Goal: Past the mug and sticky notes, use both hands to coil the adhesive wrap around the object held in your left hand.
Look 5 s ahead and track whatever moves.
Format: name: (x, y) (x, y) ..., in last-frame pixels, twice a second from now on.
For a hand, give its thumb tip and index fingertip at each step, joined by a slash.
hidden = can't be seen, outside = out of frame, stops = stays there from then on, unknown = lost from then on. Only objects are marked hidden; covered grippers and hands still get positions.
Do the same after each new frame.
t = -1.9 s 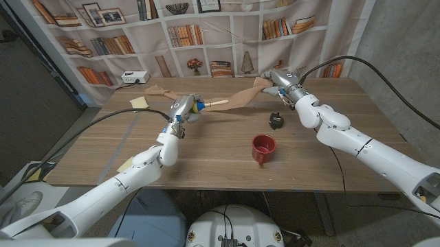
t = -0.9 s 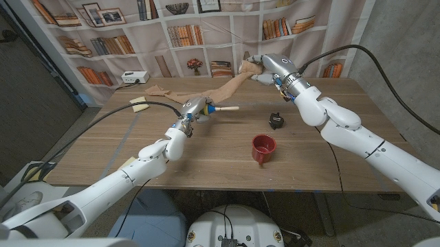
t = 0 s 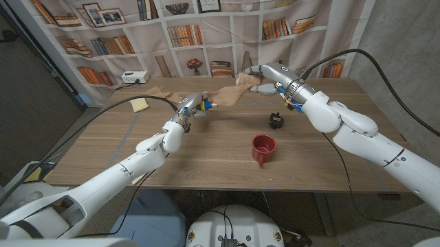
tan adhesive wrap: (219, 97) (223, 98) (225, 99) (226, 102) (223, 106) (220, 106) (220, 106) (221, 106) (223, 104) (225, 104) (228, 105)
wooden stick with blue-yellow head: (207, 105) (205, 103) (203, 101) (202, 99) (202, 94) (203, 89) (200, 91) (201, 92) (204, 94) (207, 98) (210, 103)
left hand: (206, 114)/(206, 98) (205, 112)/(204, 95) (203, 110)/(203, 94) (201, 107)/(201, 91) (202, 103)/(200, 87) (203, 99)/(200, 83) (202, 101)/(198, 84) (204, 102)/(199, 84) (207, 104)/(201, 86) (209, 108)/(204, 90) (212, 113)/(208, 95)
right hand: (250, 89)/(243, 72) (251, 95)/(245, 78) (250, 99)/(244, 82) (249, 104)/(243, 87) (247, 113)/(240, 96) (247, 118)/(240, 103) (251, 115)/(245, 102) (252, 111)/(247, 98) (253, 104)/(249, 90) (254, 97)/(251, 84) (254, 92)/(252, 78)

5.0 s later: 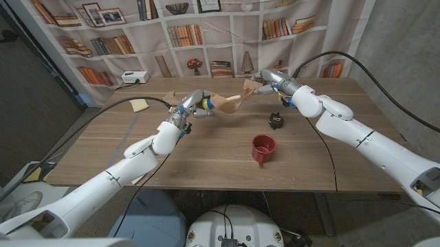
tan adhesive wrap: (228, 105) (231, 106) (234, 107) (237, 107) (235, 104) (233, 100) (230, 95) (218, 95) stops
wooden stick with blue-yellow head: (210, 103) (213, 106) (216, 110) (221, 114) (219, 114) (217, 112) (213, 108) (205, 100) (197, 94) (194, 91) (193, 89)
left hand: (212, 113)/(208, 95) (212, 117)/(211, 98) (215, 121)/(216, 102) (219, 125)/(221, 106) (217, 124)/(220, 106) (215, 122)/(216, 104) (211, 118)/(211, 101) (206, 110)/(202, 93) (198, 104)/(194, 87) (196, 102)/(190, 84) (195, 99)/(189, 81)
right hand: (254, 92)/(252, 78) (253, 87)/(249, 72) (251, 84)/(246, 69) (249, 83)/(243, 68) (247, 83)/(241, 68) (247, 84)/(240, 68) (245, 86)/(237, 70) (239, 92)/(232, 75) (234, 99)/(227, 83) (236, 104)/(229, 89) (239, 108)/(234, 92)

